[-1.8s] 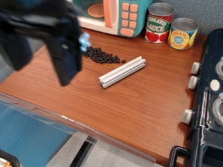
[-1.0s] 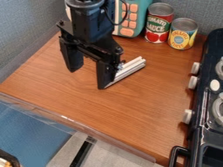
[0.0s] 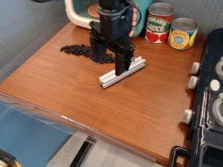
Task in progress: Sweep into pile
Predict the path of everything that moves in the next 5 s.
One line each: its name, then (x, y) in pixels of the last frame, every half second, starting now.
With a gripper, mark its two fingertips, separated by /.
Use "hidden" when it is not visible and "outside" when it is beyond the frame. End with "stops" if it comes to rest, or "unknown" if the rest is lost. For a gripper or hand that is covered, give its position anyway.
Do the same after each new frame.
silver aluminum bar: (122, 72) (122, 72) (122, 72) (122, 72) (123, 73) (123, 73) (124, 74) (124, 74) (123, 73) (115, 67) (114, 66)
gripper: (99, 63)/(118, 75) (103, 63)/(122, 75) (108, 63)/(125, 76) (110, 65)/(126, 76) (112, 68)/(123, 77) (114, 71)/(122, 78) (114, 73)/(122, 81) (114, 75)/(123, 83) (113, 75)/(122, 82) (106, 71)/(116, 77) (104, 69)/(115, 75)

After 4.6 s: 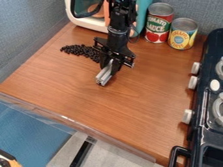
silver aluminum bar: (113, 66) (114, 66) (115, 66) (116, 66) (110, 63) (102, 60) (94, 56) (89, 53) (86, 51) (93, 46) (99, 55)
black beans: (91, 53) (90, 53) (90, 53) (90, 53) (86, 53) (82, 53) (78, 53) stops
gripper: (103, 69)/(114, 75) (105, 69)/(115, 75) (106, 70)/(117, 75) (107, 70)/(118, 75) (101, 68)/(112, 72) (93, 65)/(104, 69) (85, 62)/(96, 65) (80, 59)/(92, 62) (78, 56)/(90, 59) (84, 52)/(97, 55) (91, 61)/(103, 64)

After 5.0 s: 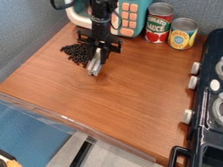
silver aluminum bar: (99, 55) (97, 56) (94, 57) (90, 56) (94, 55) (97, 56) (98, 58) (100, 59) (98, 59) (88, 57) (78, 55)
black beans: (77, 54) (77, 54) (76, 54) (76, 53) (76, 54) (77, 54) (77, 54) (77, 54) (75, 53) (71, 53) (67, 52)
gripper: (91, 61)/(103, 64) (89, 62)/(100, 66) (86, 63)/(97, 66) (82, 62)/(93, 65) (86, 61)/(98, 64) (88, 62)/(100, 65) (90, 63)/(102, 67) (92, 65)/(104, 68) (90, 65)/(101, 68) (80, 63)/(92, 66) (71, 62)/(82, 64)

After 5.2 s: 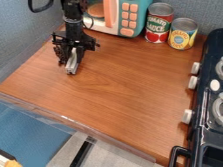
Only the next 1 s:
silver aluminum bar: (75, 54) (78, 55) (89, 50)
gripper: (67, 61)/(79, 63) (71, 62)/(83, 64) (82, 56)/(94, 59)

